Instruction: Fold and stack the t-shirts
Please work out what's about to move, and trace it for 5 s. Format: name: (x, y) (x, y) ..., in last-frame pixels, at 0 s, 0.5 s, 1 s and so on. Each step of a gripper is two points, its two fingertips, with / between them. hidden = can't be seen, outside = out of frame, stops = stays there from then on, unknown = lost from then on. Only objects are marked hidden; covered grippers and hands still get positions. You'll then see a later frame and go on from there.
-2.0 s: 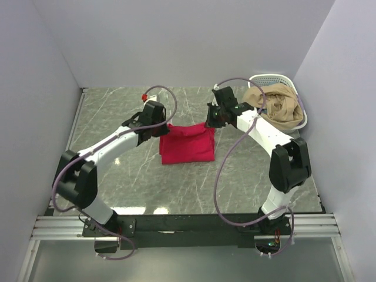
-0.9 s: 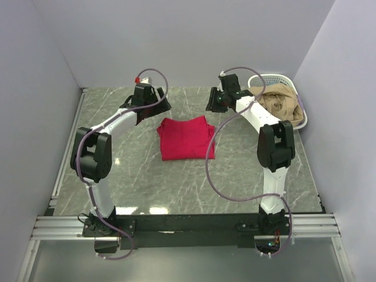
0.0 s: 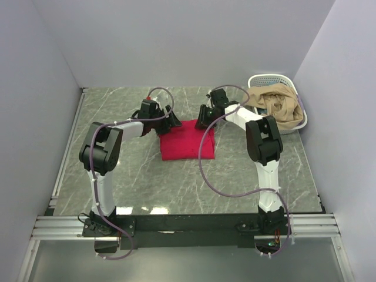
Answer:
robot's left gripper: (170, 130)/(181, 125) (163, 130)/(174, 124) (162, 119)/(174, 114) (169, 149)/(181, 144) (167, 152)/(180, 147) (164, 151)/(178, 148) (162, 135)/(176, 132) (153, 135)/(168, 130) (154, 133)/(168, 128) stops
robot's right gripper: (196, 128)/(200, 129) (205, 128)/(209, 129) (207, 123)/(212, 124) (192, 148)/(197, 148) (200, 154)/(205, 155) (212, 152)/(216, 154) (210, 134)/(219, 137) (208, 131)/(217, 134) (205, 132)/(213, 136) (206, 131)/(214, 134) (198, 132)/(205, 135)

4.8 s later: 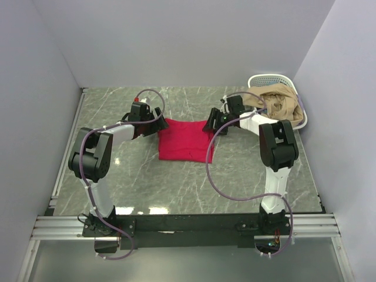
robot's right gripper: (202, 131)/(210, 134) (196, 135)/(196, 136) (200, 135)/(202, 137) (206, 126)/(214, 130) (206, 133)/(214, 137) (202, 132)/(210, 136) (194, 132)/(201, 136) (195, 132)/(202, 135) (198, 135)/(200, 136) (201, 139)/(201, 139) (200, 135)/(200, 135)

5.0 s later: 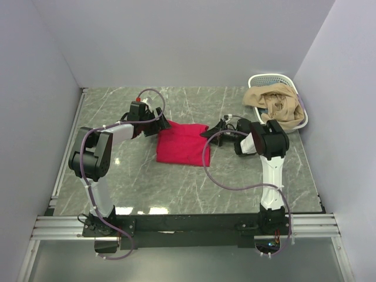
robot's left gripper: (159, 132)/(171, 127) (159, 132)/(172, 127) (159, 132)/(171, 127) (165, 129)/(175, 125) (157, 130)/(170, 125) (158, 133)/(171, 128) (163, 132)/(175, 127) (175, 131)/(176, 131) (161, 131)/(170, 127) (165, 123)/(175, 118) (177, 130)/(185, 124)
robot's right gripper: (200, 135)/(200, 135) (204, 134)/(207, 136) (212, 133)/(221, 136) (210, 136)/(220, 139) (210, 134)/(220, 137) (210, 134)/(220, 137) (210, 135)/(220, 137) (211, 135)/(221, 138) (210, 134)/(220, 136) (199, 132)/(207, 135) (200, 134)/(209, 138)

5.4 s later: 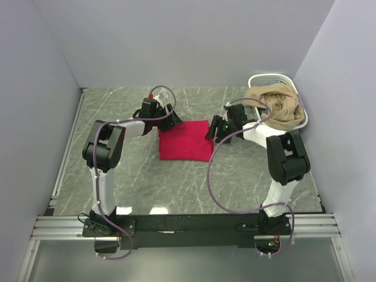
robot's left gripper: (173, 127)/(182, 123) (183, 122)/(193, 120) (179, 143)/(189, 140) (178, 140)/(189, 137) (171, 147)/(183, 144) (169, 147)/(181, 143) (160, 120)/(179, 116) (144, 116)/(165, 112) (138, 110)/(160, 105) stops
robot's right gripper: (205, 138)/(214, 141) (193, 136)/(202, 138) (193, 148)/(202, 151) (194, 141)/(204, 143) (184, 139)/(193, 142) (192, 133)/(202, 134) (211, 121)/(229, 121) (225, 120)/(246, 121) stops

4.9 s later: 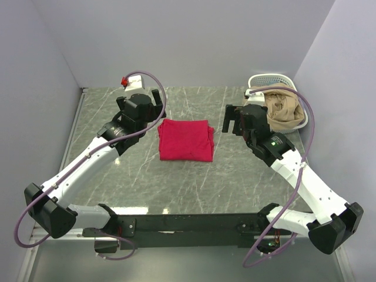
folded red t-shirt: (186, 140) (186, 140) (186, 140) (186, 140) (186, 140) (187, 141) (185, 137) (169, 123) (152, 110) (130, 103) (114, 102)
robot's left gripper: (138, 109)/(160, 104) (140, 110)/(162, 105) (144, 124)/(162, 119) (155, 137)/(170, 133) (158, 139)/(173, 135) (166, 140)/(179, 137) (178, 140)/(179, 140) (172, 123)/(172, 123) (141, 103)/(141, 103) (110, 100)/(110, 100) (92, 97)/(93, 97)
robot's right gripper: (226, 120)/(247, 121) (226, 120)/(247, 121) (225, 125)/(246, 125) (225, 125)/(246, 126) (225, 126)/(246, 127) (225, 126)/(245, 127) (224, 126)/(245, 127) (223, 126)/(243, 127) (219, 129)/(239, 129) (215, 131)/(234, 130) (211, 131)/(230, 130)

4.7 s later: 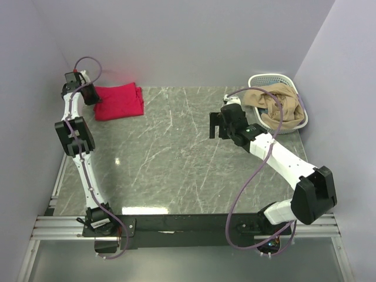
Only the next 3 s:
folded red t-shirt: (118, 102) (111, 101) (104, 100) stops
robot's left gripper: (102, 101)/(102, 101) (88, 95)/(89, 94) (85, 95)/(88, 94) (77, 97)/(90, 93) (72, 81)/(90, 76) (131, 91)/(150, 89) (146, 120)/(165, 119)
robot's right gripper: (213, 131)/(232, 130) (209, 131)/(227, 130) (206, 133)/(225, 131) (205, 133)/(223, 132) (204, 133)/(222, 132) (212, 130)/(231, 129) (218, 130)/(237, 132)

